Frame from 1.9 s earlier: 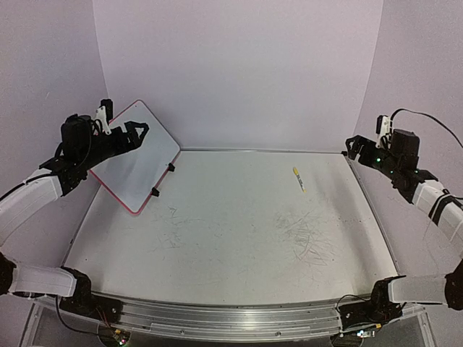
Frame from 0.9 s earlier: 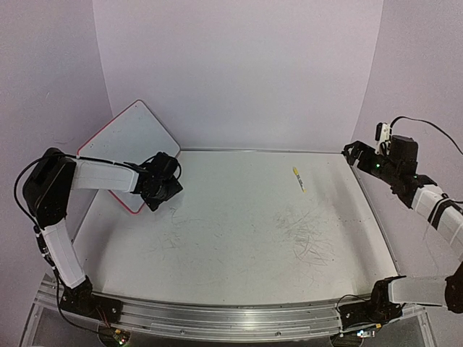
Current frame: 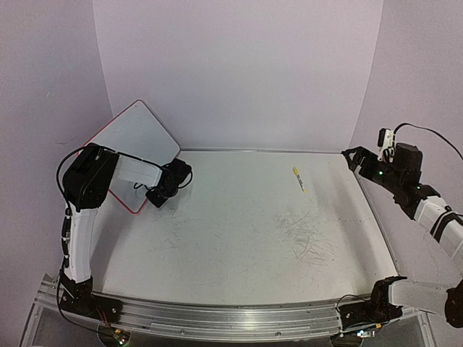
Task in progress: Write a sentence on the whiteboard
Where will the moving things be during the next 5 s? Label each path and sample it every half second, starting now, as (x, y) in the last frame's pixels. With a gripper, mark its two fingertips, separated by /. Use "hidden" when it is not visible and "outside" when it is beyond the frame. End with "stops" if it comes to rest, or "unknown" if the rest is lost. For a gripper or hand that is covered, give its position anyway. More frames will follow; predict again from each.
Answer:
pink-framed whiteboard: (132, 155) (132, 155) (140, 157) (189, 165) (208, 170) (228, 176) (238, 186) (242, 193) stops
left gripper: (156, 204)/(150, 195) (153, 203)/(150, 198) (148, 210)/(147, 206) (187, 219)/(184, 215) (201, 225)/(199, 222) (216, 232)/(214, 228) (218, 241)/(216, 239) (217, 248)/(215, 246) (225, 253)/(215, 249) (226, 255)/(213, 249) (211, 244)/(203, 238)
right gripper: (344, 153)/(347, 150) (343, 155)/(347, 153) (339, 162)/(342, 158) (318, 186)/(320, 181) (312, 184)/(315, 175) (306, 182)/(309, 169) (310, 183)/(312, 169) (313, 181)/(315, 168) (303, 182)/(307, 174) (297, 182)/(303, 178) (305, 178)/(309, 176)

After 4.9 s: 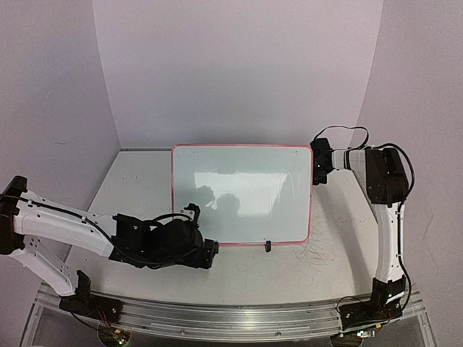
white marker with yellow end: hidden (352, 153) (330, 164) (290, 183) (250, 202) (244, 204) (248, 203) (253, 202) (254, 202) (255, 203) (250, 210)
yellow marker cap: hidden (349, 137) (325, 147) (278, 168) (231, 188) (217, 181) hidden hidden hidden hidden (158, 218)
left gripper: (218, 251)/(208, 244) (184, 217)/(179, 212) (182, 199)/(179, 194) (207, 193)/(205, 189) (231, 187)/(231, 183) (220, 180)/(220, 177) (169, 192)/(167, 190) (131, 206)/(129, 203) (141, 214)/(138, 211) (151, 223)/(148, 219) (156, 182)/(152, 177)
right gripper: (298, 181)/(302, 179) (333, 164)/(336, 161) (328, 165)/(331, 162) (288, 184)/(290, 181) (248, 203)/(250, 199) (244, 207)/(246, 203) (249, 207)/(250, 202) (253, 206)/(255, 201) (254, 206)/(256, 202) (255, 207)/(257, 203) (250, 214)/(252, 209)

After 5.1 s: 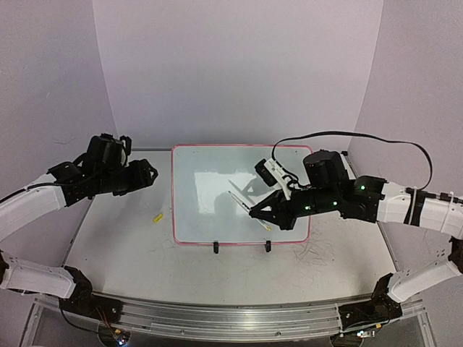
white marker with yellow end: (250, 211) (240, 224) (232, 230) (199, 255) (193, 258) (193, 259) (193, 260) (196, 261) (204, 242) (215, 210) (225, 178)
left gripper: (157, 175)/(153, 171) (218, 198)/(217, 193) (232, 213)/(232, 208) (230, 213)/(230, 209) (186, 215)/(184, 211) (153, 200)/(150, 195) (141, 192)/(138, 187) (139, 190)/(136, 186) (158, 186)/(155, 182) (193, 181)/(190, 176) (221, 189)/(219, 184)
right gripper: (250, 215)/(251, 210) (239, 227)/(241, 222) (237, 229)/(238, 225) (240, 226)/(240, 222) (234, 226)/(235, 222) (201, 255)/(205, 247) (188, 267)/(192, 259) (194, 264)/(196, 259) (202, 243)/(204, 239) (213, 211)/(214, 207) (223, 179)/(225, 174)

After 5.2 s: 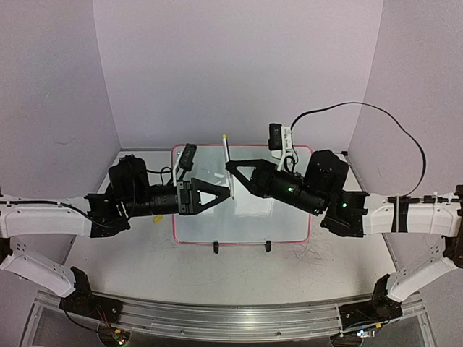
white marker with yellow end: (229, 167) (226, 167) (228, 166) (230, 167) (233, 184) (242, 212) (243, 215) (245, 214) (246, 213) (249, 211) (270, 194)
left gripper: (229, 194)/(228, 189) (236, 181)/(234, 176) (235, 186)/(234, 181) (234, 192)/(233, 188) (228, 207)/(228, 204) (233, 228)/(233, 224) (234, 229)/(234, 226) (233, 230)/(233, 226) (232, 231)/(233, 227) (229, 229)/(231, 224) (207, 202)/(208, 197)
right gripper: (226, 168)/(228, 163) (224, 167)/(226, 163) (228, 167)/(231, 162) (236, 165)/(239, 159) (262, 161)/(262, 155) (251, 194)/(249, 187) (244, 217)/(238, 209) (240, 222)/(236, 217) (238, 221)/(235, 217) (240, 218)/(237, 215) (264, 198)/(263, 195)

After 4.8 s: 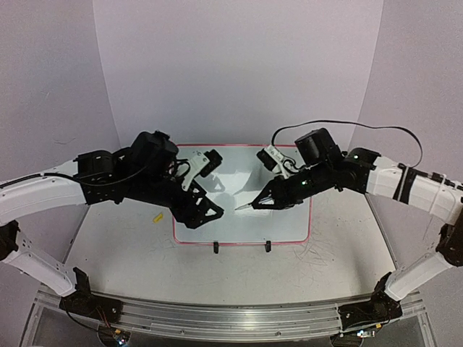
pink-framed whiteboard: (242, 194) (242, 194) (242, 194) (242, 194) (242, 194) (247, 191) (250, 189) stops
white marker with yellow end: (259, 202) (293, 179) (293, 174) (288, 174) (309, 173) (325, 167) (322, 166) (306, 171) (294, 169) (293, 163) (280, 159)
left gripper: (221, 215)/(223, 210) (180, 175)/(178, 170) (170, 190)/(167, 185) (198, 238)/(193, 231) (227, 255)/(218, 248) (235, 247)/(230, 243) (249, 252)/(239, 244) (222, 217)/(217, 211) (190, 194)/(187, 189) (183, 200)/(180, 194) (187, 201)/(184, 195)
right gripper: (254, 207)/(252, 203) (285, 182)/(286, 178) (283, 175)/(285, 171) (278, 175)/(280, 171) (300, 174)/(301, 170) (316, 168)/(317, 164) (313, 167)/(314, 163) (297, 172)/(298, 168) (284, 171)/(286, 167) (284, 165)/(285, 160) (271, 160)/(272, 156)

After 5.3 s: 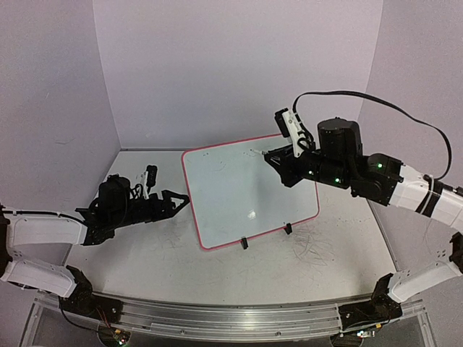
white marker with yellow end: (273, 157) (258, 163) (256, 166) (249, 176) (244, 179) (239, 181) (237, 182) (238, 179) (236, 180) (230, 186) (226, 185)
left gripper: (190, 201)/(186, 196) (186, 189)/(182, 184) (189, 190)/(186, 185) (194, 188)/(190, 183) (194, 186)/(191, 181) (192, 188)/(191, 184) (193, 188)/(192, 184) (193, 188)/(192, 184) (193, 187)/(191, 184) (192, 186)/(190, 182) (191, 184)/(189, 181)
right gripper: (264, 158)/(265, 153) (250, 165)/(251, 160) (248, 167)/(249, 163) (240, 177)/(242, 173) (236, 180)/(237, 176) (230, 183)/(231, 179) (227, 184)/(228, 179) (228, 179)/(229, 175) (226, 181)/(228, 177) (220, 187)/(221, 183) (215, 187)/(216, 182)

